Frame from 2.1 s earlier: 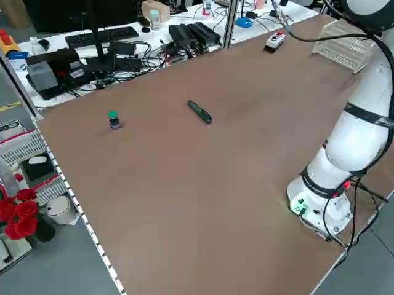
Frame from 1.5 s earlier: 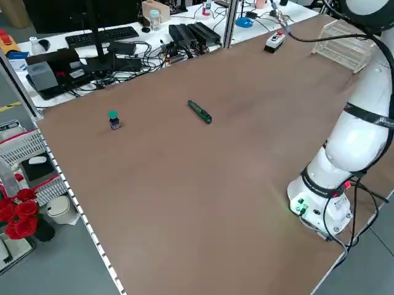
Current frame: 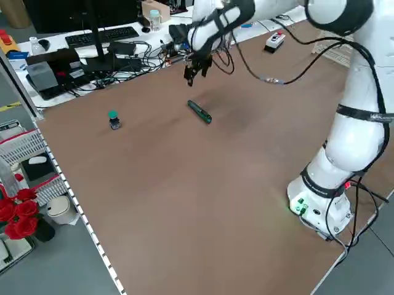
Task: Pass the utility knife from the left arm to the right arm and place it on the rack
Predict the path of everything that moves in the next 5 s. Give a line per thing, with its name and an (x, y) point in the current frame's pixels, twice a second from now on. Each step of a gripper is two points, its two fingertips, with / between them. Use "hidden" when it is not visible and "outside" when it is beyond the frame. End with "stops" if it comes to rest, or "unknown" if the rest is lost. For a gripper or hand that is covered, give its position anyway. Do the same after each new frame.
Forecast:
green and black utility knife: (199, 112) (199, 112) (199, 112) (199, 112) (199, 110) (199, 107) (211, 91) (232, 65) (260, 44) (284, 28) (302, 19)
left gripper: (190, 86)/(204, 77) (189, 99)/(201, 91) (188, 108)/(198, 101) (189, 110)/(196, 105) (189, 109)/(195, 105) (188, 105)/(193, 102) (199, 90)/(202, 87) (221, 68)/(221, 65) (253, 48)/(251, 45) (281, 32)/(277, 29) (300, 24)/(297, 22)

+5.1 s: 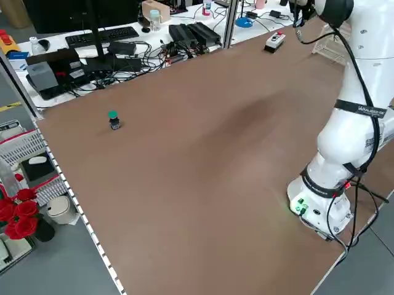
left gripper: (304, 23)/(300, 20) (304, 20)/(300, 18) (303, 18)/(299, 16) (303, 17)/(299, 14) (303, 17)/(299, 14) (304, 16)/(298, 12) (304, 15)/(297, 11) (305, 15)/(295, 9) outside outside (254, 15)/(241, 17)

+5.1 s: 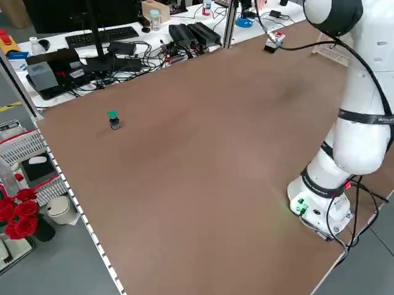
green and black utility knife: hidden hidden hidden hidden hidden (348, 28) (348, 31) (349, 34) (350, 36) stops
left gripper: (254, 15)/(241, 17) (242, 13)/(231, 16) (231, 11)/(221, 15) outside outside outside outside outside outside outside outside
right gripper: outside outside outside outside outside (356, 28)/(354, 25) (356, 32)/(355, 28) (355, 36)/(357, 32) (355, 36)/(359, 32) (355, 34)/(362, 29) (355, 32)/(364, 27)

